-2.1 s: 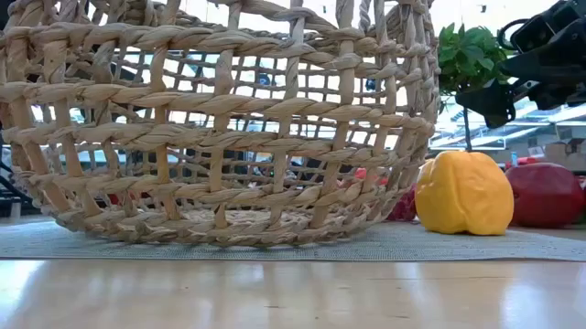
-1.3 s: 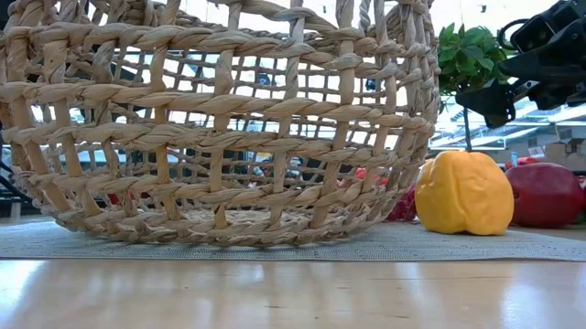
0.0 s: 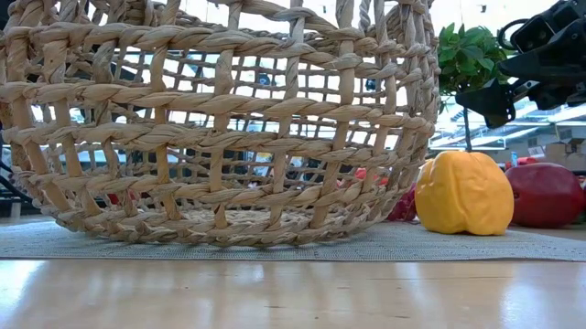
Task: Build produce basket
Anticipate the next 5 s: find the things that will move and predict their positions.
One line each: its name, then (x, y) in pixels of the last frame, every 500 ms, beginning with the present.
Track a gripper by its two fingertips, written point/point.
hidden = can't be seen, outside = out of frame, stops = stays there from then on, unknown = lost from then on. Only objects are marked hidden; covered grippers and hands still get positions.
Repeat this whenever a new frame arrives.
black robot gripper: (456, 99)/(499, 67) (456, 98)/(498, 66) (452, 78)/(488, 40) (446, 44)/(469, 3) (444, 36)/(458, 0) (441, 43)/(446, 7) (473, 63)/(485, 16) (487, 79)/(470, 1) (502, 90)/(498, 40) (517, 101)/(526, 80) (526, 108)/(543, 103)

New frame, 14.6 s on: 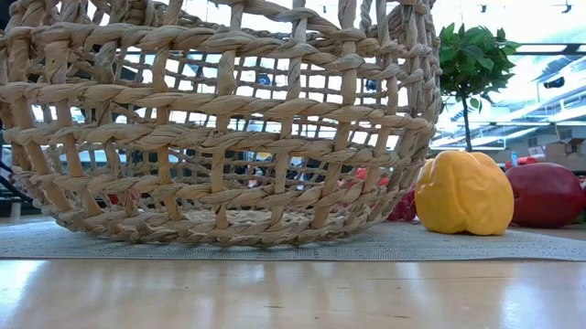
red mango: hidden hidden hidden hidden hidden hidden hidden hidden hidden (232, 77) (210, 135)
black robot gripper: outside outside outside outside outside outside outside outside outside (238, 90)/(235, 59) (229, 90)/(243, 41)

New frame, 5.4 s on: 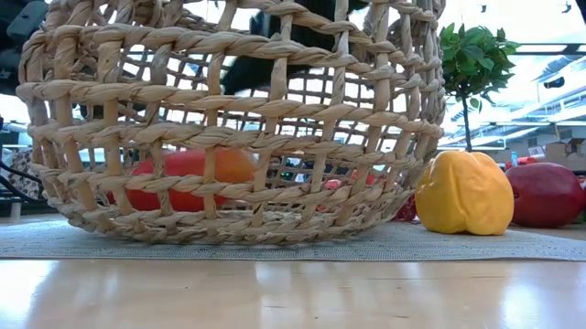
woven basket: (233, 114) (231, 114) (231, 114) (231, 114) (231, 114) (231, 114) (231, 114) (228, 114) (224, 114) stops
black robot gripper: (223, 90)/(249, 27) outside outside outside (511, 19)/(524, 7) (496, 58)/(510, 41) (482, 97)/(497, 75) (465, 115)/(485, 95) (449, 128)/(472, 111) (432, 140)/(460, 127) (441, 168)/(461, 155)

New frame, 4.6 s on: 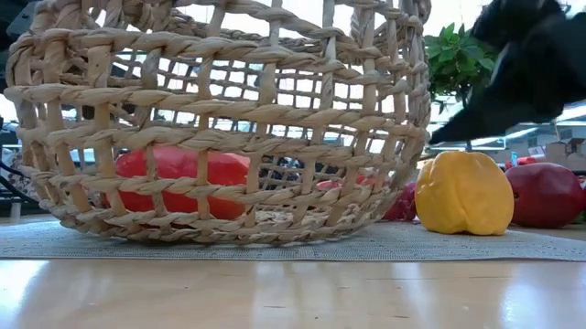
yellow bell pepper: (464, 194) (471, 191) (475, 149) (456, 46) hidden hidden hidden hidden hidden hidden hidden
black robot gripper: (428, 143)/(458, 131) (444, 174)/(461, 161) (455, 145)/(467, 135) (438, 39)/(455, 37) outside outside outside outside outside outside outside

